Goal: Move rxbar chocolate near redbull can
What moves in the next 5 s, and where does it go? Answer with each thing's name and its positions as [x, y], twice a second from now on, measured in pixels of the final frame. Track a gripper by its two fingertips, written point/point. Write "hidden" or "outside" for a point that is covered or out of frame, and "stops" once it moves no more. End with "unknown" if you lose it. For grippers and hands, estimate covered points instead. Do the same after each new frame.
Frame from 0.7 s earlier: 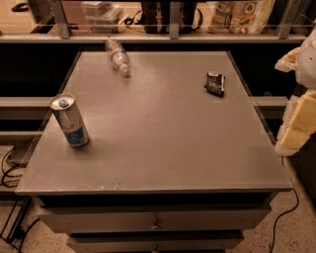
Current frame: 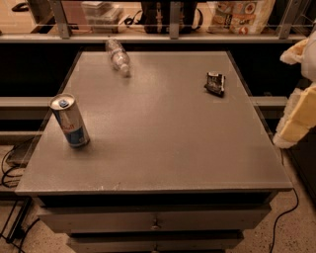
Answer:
robot gripper: [280, 143]/[282, 59] [266, 124]/[277, 46] [252, 104]/[273, 34] [242, 104]/[261, 40] [232, 104]/[250, 46] [217, 99]/[237, 50] [209, 94]/[229, 54] [205, 96]/[226, 58] [201, 97]/[223, 62] [203, 98]/[223, 68] [203, 97]/[220, 71]

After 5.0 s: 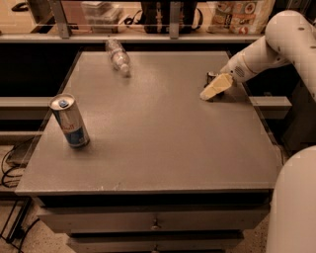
black rxbar chocolate bar: [215, 84] [214, 85] [211, 84] [208, 81] [200, 75] [190, 68] [177, 74] [161, 87] [146, 100] [136, 106] [119, 123]
robot gripper: [203, 97]/[220, 71] [204, 94]/[213, 77] [202, 91]/[208, 78] [199, 88]/[205, 76] [192, 84]/[197, 71] [182, 78]/[187, 64] [170, 85]/[173, 70] [157, 98]/[159, 81] [143, 112]/[144, 92] [134, 117]/[134, 97] [118, 135]/[116, 114]

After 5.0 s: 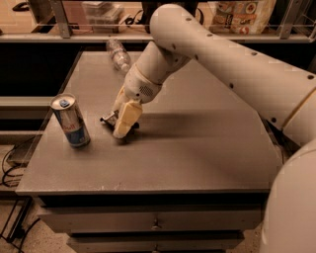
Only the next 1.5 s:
black rxbar chocolate bar: [119, 123] [114, 127] [105, 132] [98, 134]
blue and silver redbull can: [70, 121] [70, 121] [67, 125] [63, 128]
robot gripper: [118, 135]/[116, 114] [113, 139]/[110, 118] [104, 144]/[100, 121] [98, 148]/[92, 123]

